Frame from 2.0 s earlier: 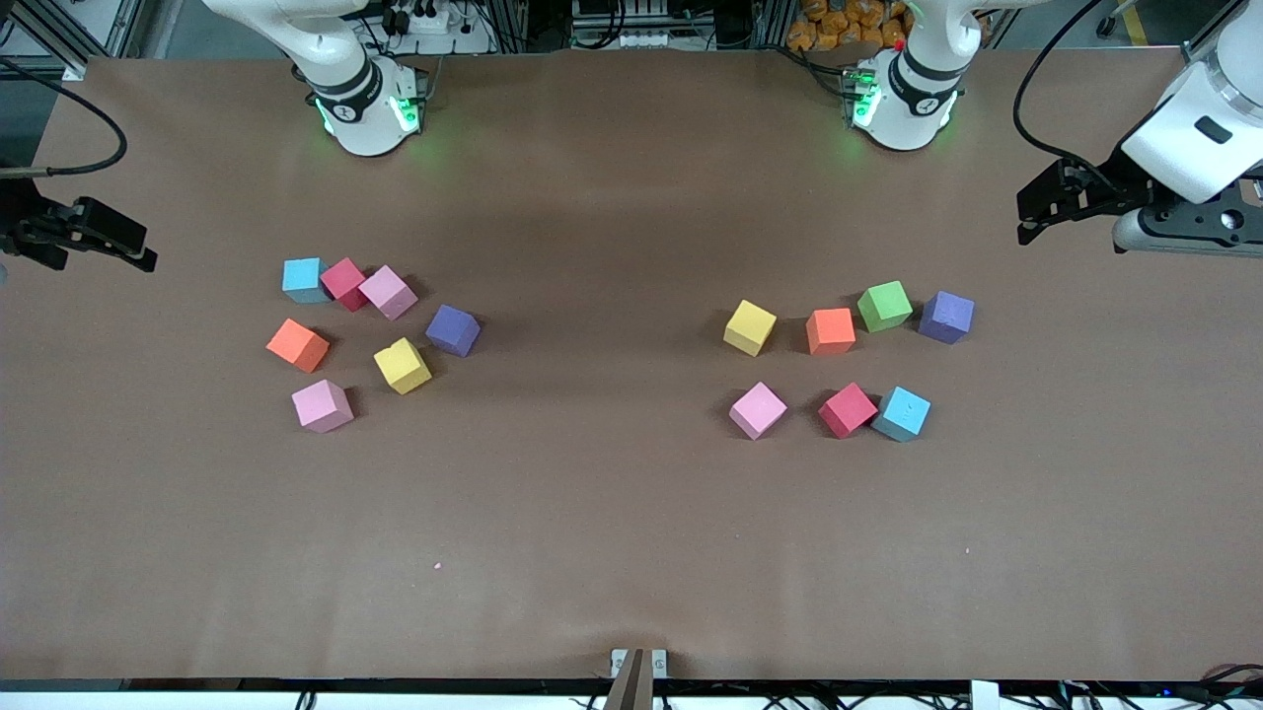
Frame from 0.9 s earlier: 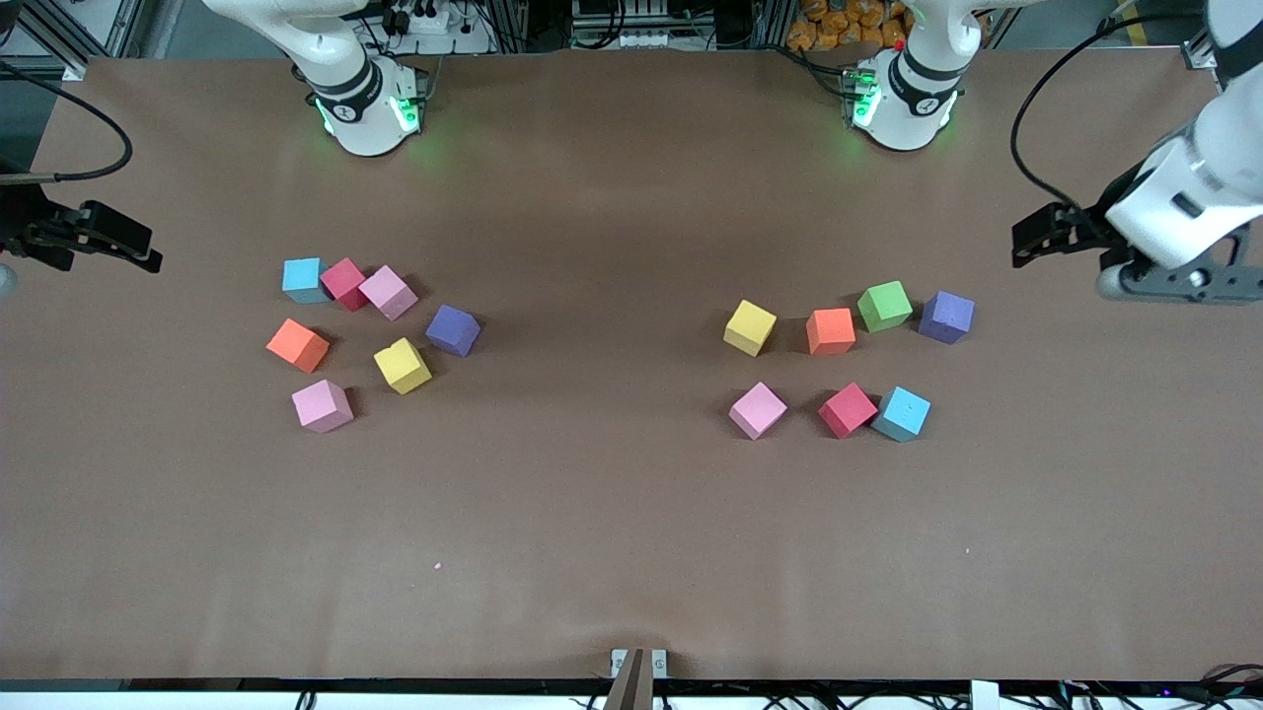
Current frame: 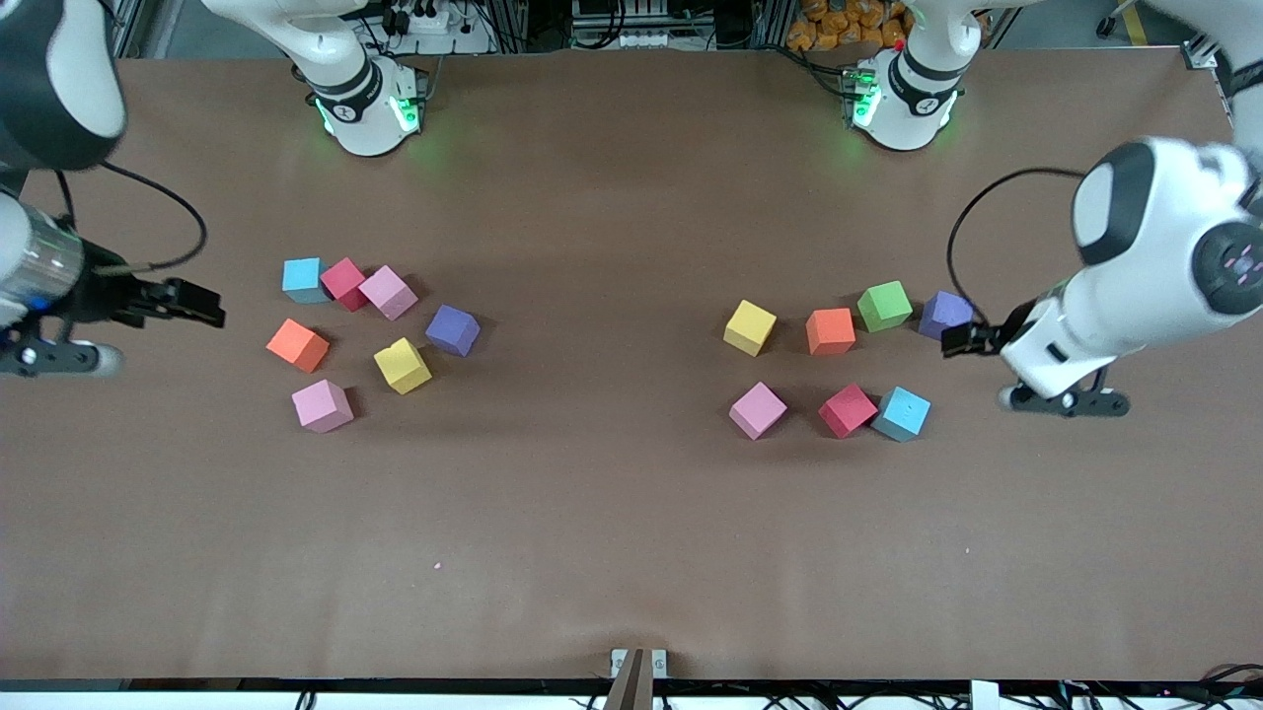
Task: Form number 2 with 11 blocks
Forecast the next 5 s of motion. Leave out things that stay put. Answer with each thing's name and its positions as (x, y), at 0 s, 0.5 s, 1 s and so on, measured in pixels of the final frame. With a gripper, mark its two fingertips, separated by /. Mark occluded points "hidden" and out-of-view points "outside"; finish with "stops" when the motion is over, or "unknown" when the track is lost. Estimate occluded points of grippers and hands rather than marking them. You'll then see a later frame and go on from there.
robot's left gripper: (948, 354)/(1013, 358) (912, 395)/(972, 402) (892, 407)/(948, 423) (878, 401)/(931, 421) (873, 401)/(924, 421) (870, 399)/(920, 419) (885, 408)/(936, 427) (889, 408)/(941, 426) (885, 402)/(936, 420) (882, 401)/(929, 417) (889, 413)/(922, 421)
robot's right gripper: (147, 320)/(221, 320) (216, 361)/(281, 359) (302, 376)/(361, 362) (345, 379)/(398, 363) (362, 370)/(412, 353) (376, 370)/(424, 351) (380, 375)/(427, 355) (384, 381)/(426, 364) (391, 383)/(421, 370) (388, 384)/(418, 373) (377, 388)/(407, 376)

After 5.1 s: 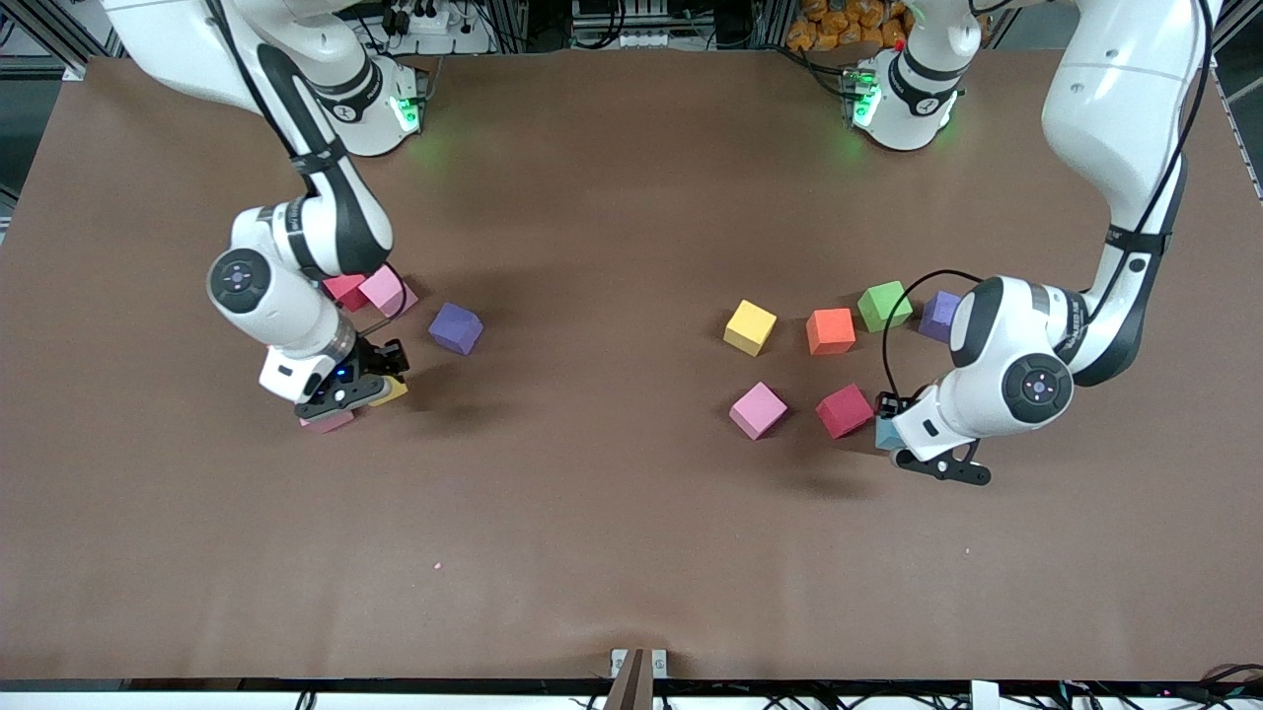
light blue cube: (898, 426) (821, 402) hidden (634, 292) (613, 279) (588, 262) (588, 262) hidden (588, 262) stops
yellow cube: (379, 381) (359, 389) (359, 389) (351, 392) (338, 397) (325, 403) (363, 405) (400, 395) (436, 368) (476, 334) (516, 299)
robot's left gripper: (886, 415)/(920, 422) (803, 383)/(839, 386) (705, 329)/(738, 330) (633, 286)/(664, 287) (585, 260)/(614, 261) (575, 256)/(603, 258) (565, 253)/(607, 256) (564, 291)/(617, 289) (671, 390)/(721, 367) (724, 420)/(766, 387) (739, 436)/(777, 400)
robot's right gripper: (368, 390)/(399, 379) (345, 398)/(377, 386) (344, 399)/(377, 387) (341, 401)/(373, 389) (309, 409)/(342, 395) (307, 412)/(340, 398) (348, 418)/(381, 400) (391, 405)/(421, 384) (433, 387)/(449, 356) (502, 337)/(507, 306) (538, 306)/(539, 277)

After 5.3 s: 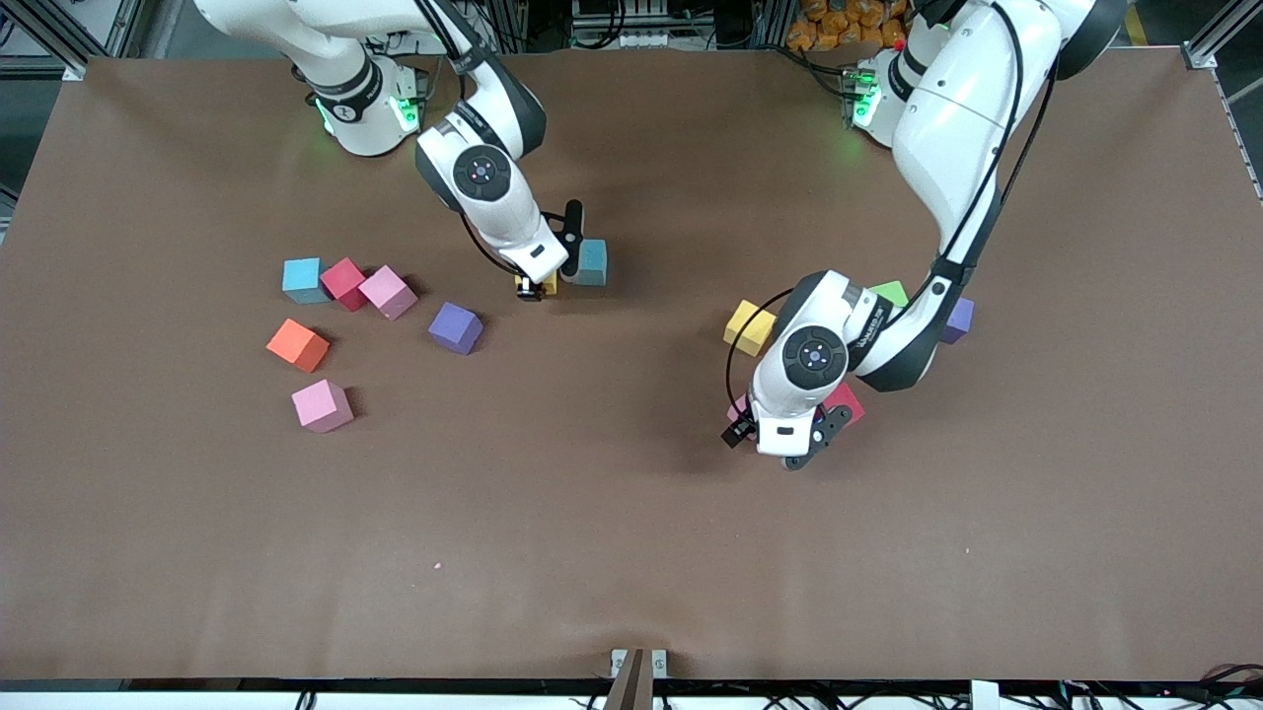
pink cube: (758, 410) (758, 410) (758, 410) (758, 410) (758, 410) (761, 413) (752, 409) (747, 399) (741, 383) (730, 357) (718, 331)
robot's left gripper: (737, 435)/(774, 400) (738, 438)/(774, 403) (746, 441)/(782, 403) (742, 432)/(775, 395) (743, 427)/(769, 399) (751, 433)/(770, 404) (746, 426)/(760, 393) (736, 419)/(744, 383) (750, 407)/(752, 369) (738, 365)/(738, 328) (711, 342)/(712, 306)
robot's right gripper: (540, 291)/(542, 262) (545, 278)/(546, 251) (548, 279)/(549, 253) (551, 280)/(554, 254) (554, 278)/(557, 251) (554, 277)/(557, 251) (556, 278)/(559, 252) (556, 279)/(560, 253) (556, 282)/(560, 249) (554, 286)/(560, 242) (545, 277)/(551, 231)

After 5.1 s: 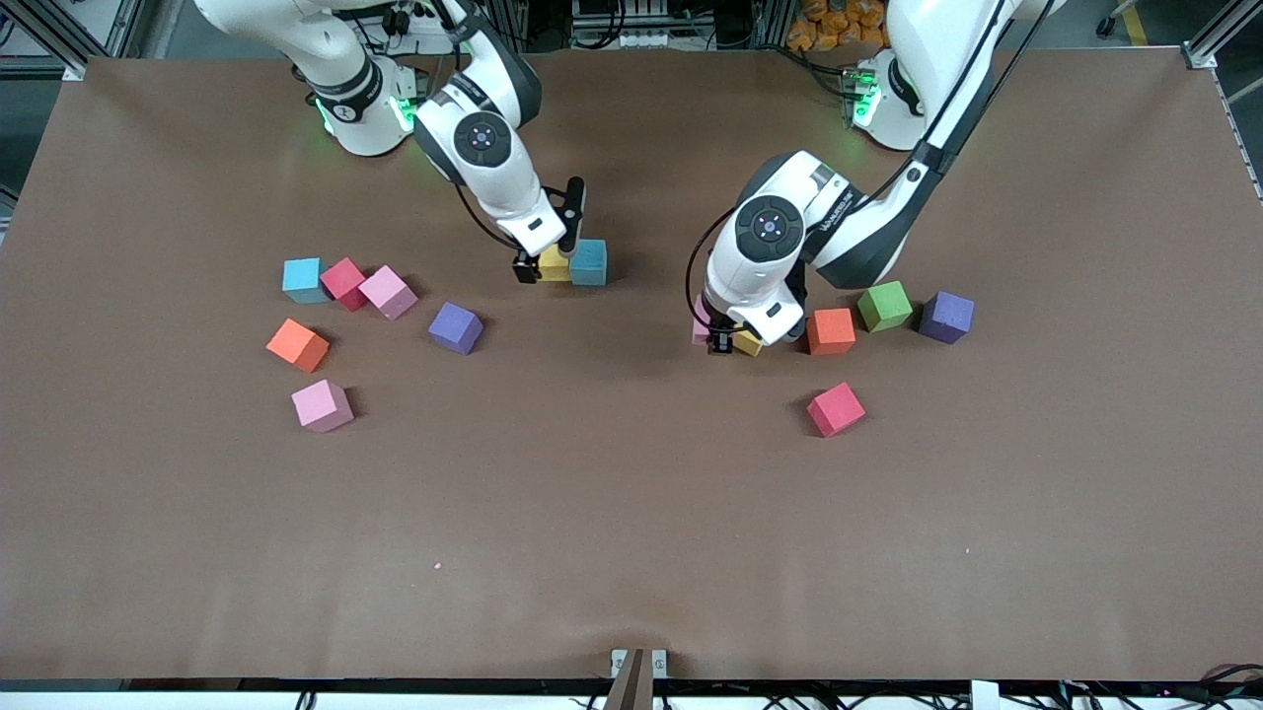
pink cube: (714, 323) (716, 323) (687, 302) (643, 270) (631, 266) stops
robot's left gripper: (712, 342)/(713, 307) (716, 344)/(717, 309) (688, 321)/(689, 286) (643, 285)/(643, 253) (632, 283)/(629, 252) (627, 283)/(626, 253) (627, 285)/(625, 256) (624, 284)/(622, 254) (622, 283)/(622, 254) (620, 287)/(619, 243) (623, 279)/(624, 233)
robot's right gripper: (536, 275)/(543, 229) (460, 309)/(481, 263) (435, 328)/(461, 282) (431, 332)/(457, 287) (446, 342)/(471, 299) (443, 346)/(468, 303) (447, 344)/(469, 302) (452, 342)/(473, 302) (449, 343)/(464, 316) (433, 355)/(451, 327) (460, 353)/(484, 328)

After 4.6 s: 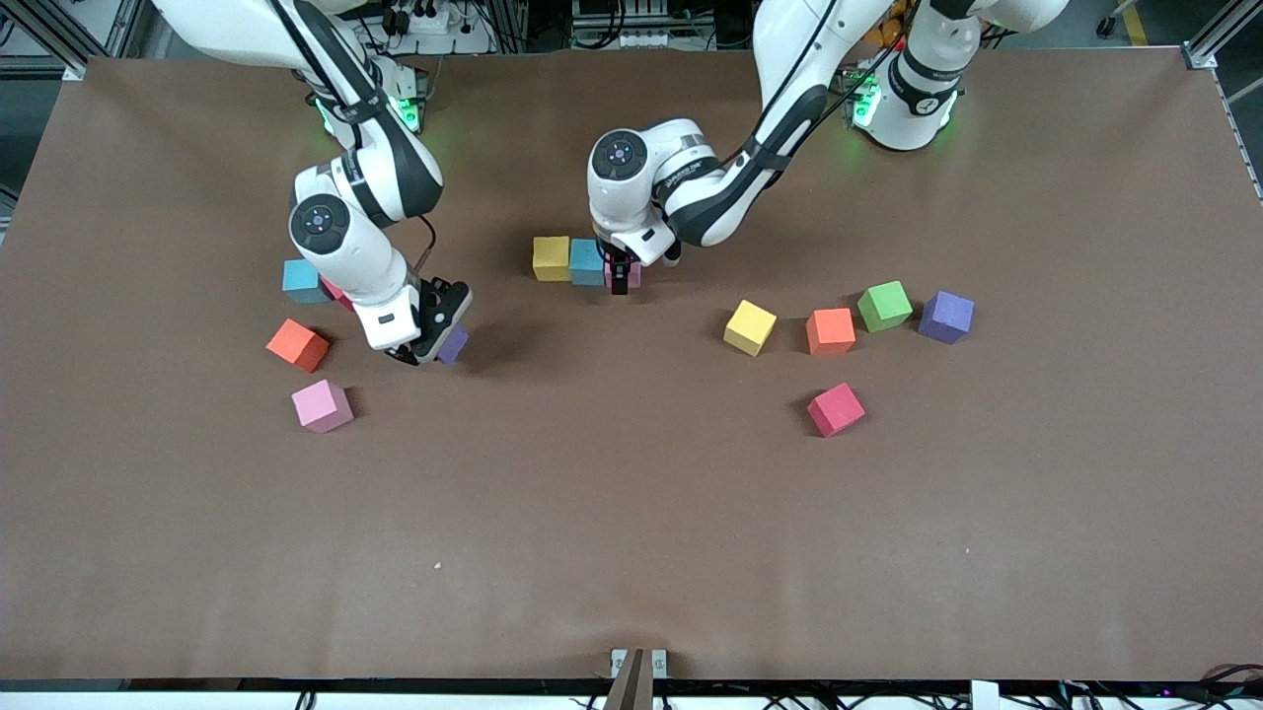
purple cube: (444, 339) (472, 340) (527, 328) (585, 312) (618, 302) hidden hidden hidden hidden hidden hidden
yellow cube: (750, 327) (750, 327) (750, 327) (750, 327) (750, 327) (750, 327) (750, 327) (751, 327) (758, 339) (771, 368) (769, 377)
robot's left gripper: (619, 287)/(619, 242) (626, 279)/(628, 233) (697, 334)/(699, 285) (760, 350)/(770, 300) (760, 346)/(776, 300) (748, 339)/(767, 296) (743, 340)/(762, 297) (741, 342)/(761, 299) (746, 347)/(759, 321) (768, 382)/(786, 361) (758, 383)/(782, 367)
robot's right gripper: (433, 356)/(451, 329) (462, 353)/(487, 329) (513, 343)/(542, 323) (585, 308)/(617, 300) (606, 311)/(639, 309) (599, 315)/(630, 313) (596, 316)/(627, 314) (601, 311)/(632, 308) stops

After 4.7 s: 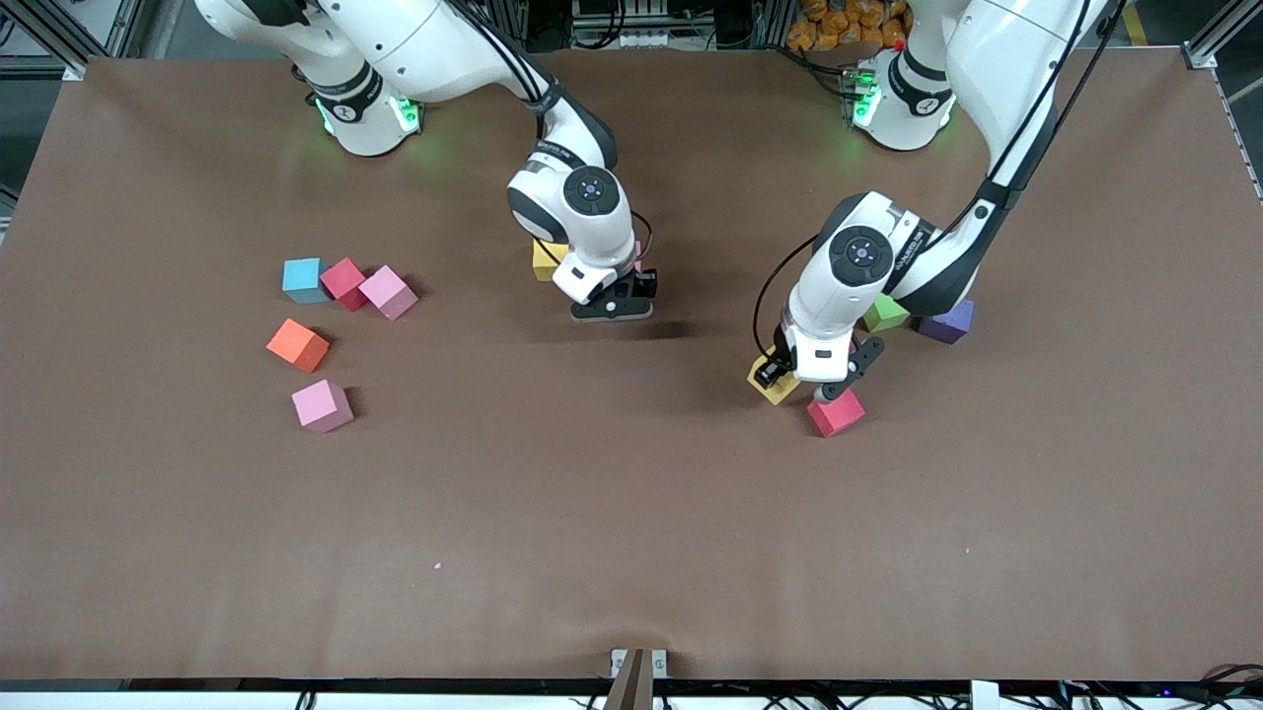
yellow cube: (776, 377) (765, 377) (751, 379) (736, 379) (705, 373) hidden hidden hidden hidden hidden (624, 331)
robot's left gripper: (766, 383)/(786, 363) (752, 380)/(777, 367) (735, 381)/(762, 369) (723, 381)/(750, 369) (678, 369)/(706, 359) (635, 363)/(663, 354) (613, 342)/(642, 335) (609, 334)/(637, 329) (607, 334)/(638, 328) (600, 342)/(650, 332) (673, 390)/(724, 366)
robot's right gripper: (606, 306)/(636, 303) (607, 305)/(636, 303) (594, 304)/(642, 301) (572, 293)/(624, 294) (459, 309)/(517, 302) (415, 337)/(476, 324) (309, 360)/(372, 346) (290, 420)/(343, 395) (284, 429)/(334, 406) (292, 423)/(340, 402) (301, 420)/(348, 399)

